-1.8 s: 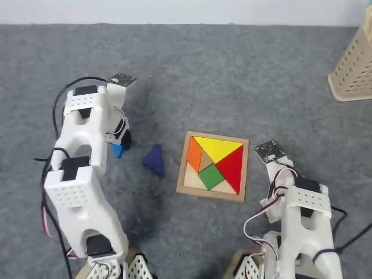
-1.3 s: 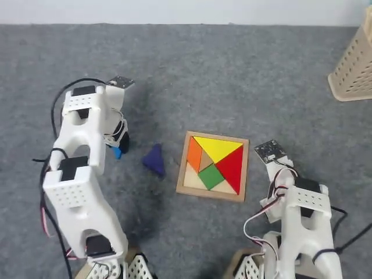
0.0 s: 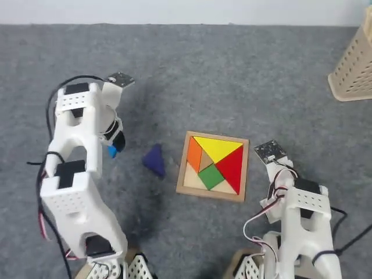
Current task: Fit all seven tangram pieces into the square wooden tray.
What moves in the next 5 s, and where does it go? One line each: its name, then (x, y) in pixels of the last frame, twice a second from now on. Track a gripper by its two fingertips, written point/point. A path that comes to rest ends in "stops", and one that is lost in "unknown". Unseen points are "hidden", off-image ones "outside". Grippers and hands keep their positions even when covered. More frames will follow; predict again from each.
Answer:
small light blue triangle: (112, 149) (114, 151) (123, 149) (166, 163) (192, 171) (207, 177) (215, 184) (223, 188) (225, 186) (227, 186) (228, 187)
left gripper: (119, 151)/(106, 145) (121, 154)/(108, 147) (129, 151)/(117, 145) (172, 167)/(161, 159) (197, 175)/(187, 166) (211, 181)/(202, 172) (219, 190)/(211, 179) (226, 196)/(220, 183) (226, 195)/(220, 180) (217, 179)/(210, 163) (136, 149)/(122, 144)
right gripper: (271, 198)/(285, 192) (271, 198)/(285, 192) (271, 198)/(285, 192) (271, 198)/(285, 192) (281, 197)/(295, 193) (301, 191)/(316, 189) (319, 184)/(334, 185) (319, 186)/(334, 187) (318, 186)/(333, 186) (317, 185)/(331, 185) (297, 182)/(311, 179)

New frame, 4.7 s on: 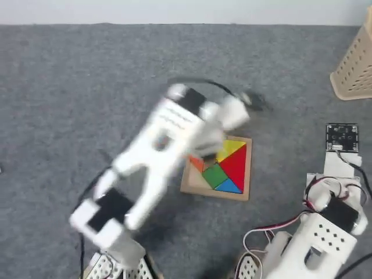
dark purple triangle: hidden (159, 160) (159, 160) hidden hidden hidden hidden (162, 164) (162, 165) stops
left gripper: (208, 159)/(201, 145) (88, 143)/(70, 143) (66, 184)/(50, 188) (68, 182)/(53, 188) (70, 180)/(55, 188) stops
right gripper: (317, 185)/(331, 185) (283, 180)/(298, 176) (191, 162)/(205, 152) (172, 163)/(187, 154) (153, 165)/(170, 156) (145, 162)/(163, 153) (146, 164)/(164, 156) (153, 162)/(170, 155) (154, 164)/(171, 156) (153, 168)/(170, 158) (151, 171)/(168, 160)

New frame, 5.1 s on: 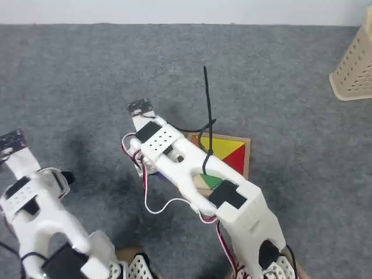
dark purple triangle: (162, 167) hidden hidden hidden hidden hidden hidden (162, 167) (169, 161) (188, 169) (196, 173)
right gripper: (151, 171)/(168, 160) (149, 172)/(166, 161) (147, 173)/(164, 162) (145, 174)/(162, 163) (144, 171)/(163, 162) (142, 167)/(163, 162) (144, 167)/(163, 163) (148, 167)/(166, 163) (156, 164)/(173, 157) (177, 172)/(193, 164) (185, 177)/(201, 168)

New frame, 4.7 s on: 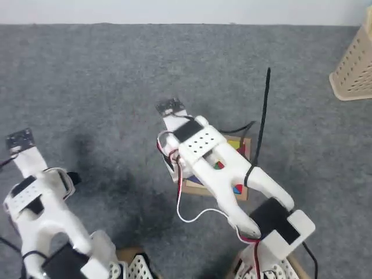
left gripper: (77, 180)/(61, 187) (77, 180)/(61, 187) (77, 180)/(61, 187) (77, 180)/(61, 187) (77, 180)/(61, 187) (96, 183)/(75, 186) (102, 180)/(83, 183) (104, 176)/(87, 178) (106, 175)/(91, 177) (108, 181)/(93, 182) (110, 186)/(95, 187)
right gripper: (186, 177)/(202, 169) (185, 176)/(201, 167) (185, 176)/(201, 167) (183, 177)/(201, 167) (189, 169)/(207, 160) (231, 174)/(250, 170) (251, 182)/(269, 178) (263, 188)/(281, 184) (273, 193)/(290, 190) (280, 194)/(296, 193) (287, 196)/(302, 196)

